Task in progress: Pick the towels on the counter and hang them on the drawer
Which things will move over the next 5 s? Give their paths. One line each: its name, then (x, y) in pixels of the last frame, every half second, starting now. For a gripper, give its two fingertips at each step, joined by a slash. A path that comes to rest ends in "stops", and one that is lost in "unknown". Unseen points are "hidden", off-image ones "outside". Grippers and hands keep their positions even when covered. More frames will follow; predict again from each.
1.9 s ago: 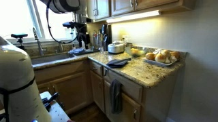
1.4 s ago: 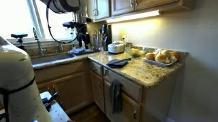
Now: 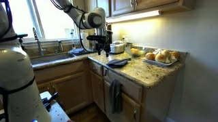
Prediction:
gripper: (107, 56)/(100, 55) (109, 55)/(101, 54) (111, 55)/(104, 53) (115, 58)/(109, 56) (119, 60)/(113, 59) (119, 62)/(116, 61) (120, 62)/(119, 62) (122, 59)/(119, 59) (125, 56)/(120, 55) (126, 58)/(121, 57) (127, 60)/(123, 60)

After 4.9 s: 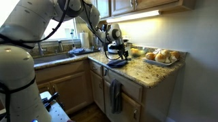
dark blue pot holder towel: (118, 62) (118, 62) (118, 62) (116, 59) (114, 56) (110, 55) (109, 55) (105, 55) (99, 59) (95, 63) (92, 66)
gripper: (127, 60)/(123, 59) (126, 60)/(124, 60) (125, 60)/(124, 60) (122, 53)/(121, 53) (118, 48)/(118, 48) (113, 48)/(112, 48) (112, 49)/(112, 49) (108, 49)/(108, 49) (102, 49)/(102, 49) (97, 56)/(96, 56) (96, 57)/(95, 57)

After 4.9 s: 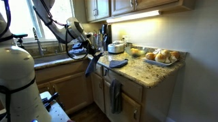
dark blue pot holder towel: (92, 65) (92, 68) (92, 70) (91, 73) (92, 75) (92, 77) (95, 80) (96, 83) (97, 84) (99, 86) (100, 88)
gripper: (96, 57)/(95, 57) (96, 57)/(95, 58) (94, 61)/(94, 62) (94, 66)/(93, 66) (95, 68)/(94, 68) (95, 69)/(94, 69) (96, 71)/(96, 71) (98, 75)/(97, 75) (98, 76)/(97, 76) (100, 79)/(99, 79) (101, 81)/(101, 81)

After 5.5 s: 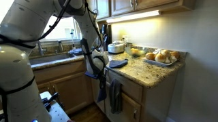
dark blue pot holder towel: (102, 90) (106, 88) stops
gripper: (102, 82)/(101, 81) (102, 83)/(97, 81) (98, 83)/(91, 81) (98, 83)/(90, 81) (100, 77)/(93, 76) (102, 66)/(95, 66) (106, 55)/(99, 55) (110, 55)/(103, 55) (111, 55)/(103, 55) (115, 56)/(108, 56) (120, 58)/(112, 58)

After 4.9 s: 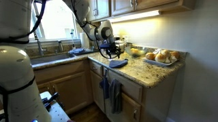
blue-grey pot holder towel: (118, 63) (118, 63) (118, 63) (118, 63) (118, 63) (117, 62) (113, 60) (106, 60) (102, 62) (100, 63) (96, 67)
gripper: (119, 58)/(111, 58) (124, 60)/(116, 60) (127, 62)/(119, 62) (129, 62)/(121, 62) (126, 63)/(121, 62) (123, 60)/(122, 60) (117, 55)/(116, 55) (108, 55)/(107, 55) (106, 56)/(105, 56) (105, 56)/(104, 56) (100, 60)/(99, 60)

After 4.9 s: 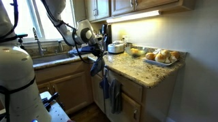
blue-grey pot holder towel: (98, 66) (93, 71) (95, 72) (94, 75) (92, 78) (91, 81) (92, 82) (93, 82) (96, 84) (98, 85) (98, 87)
gripper: (102, 59)/(101, 59) (97, 64)/(96, 64) (98, 65)/(97, 65) (97, 65)/(96, 65) (95, 68)/(94, 68) (95, 74)/(94, 74) (94, 79)/(93, 79) (96, 76)/(95, 75) (99, 78)/(98, 78) (101, 80)/(100, 80) (101, 82)/(100, 82)

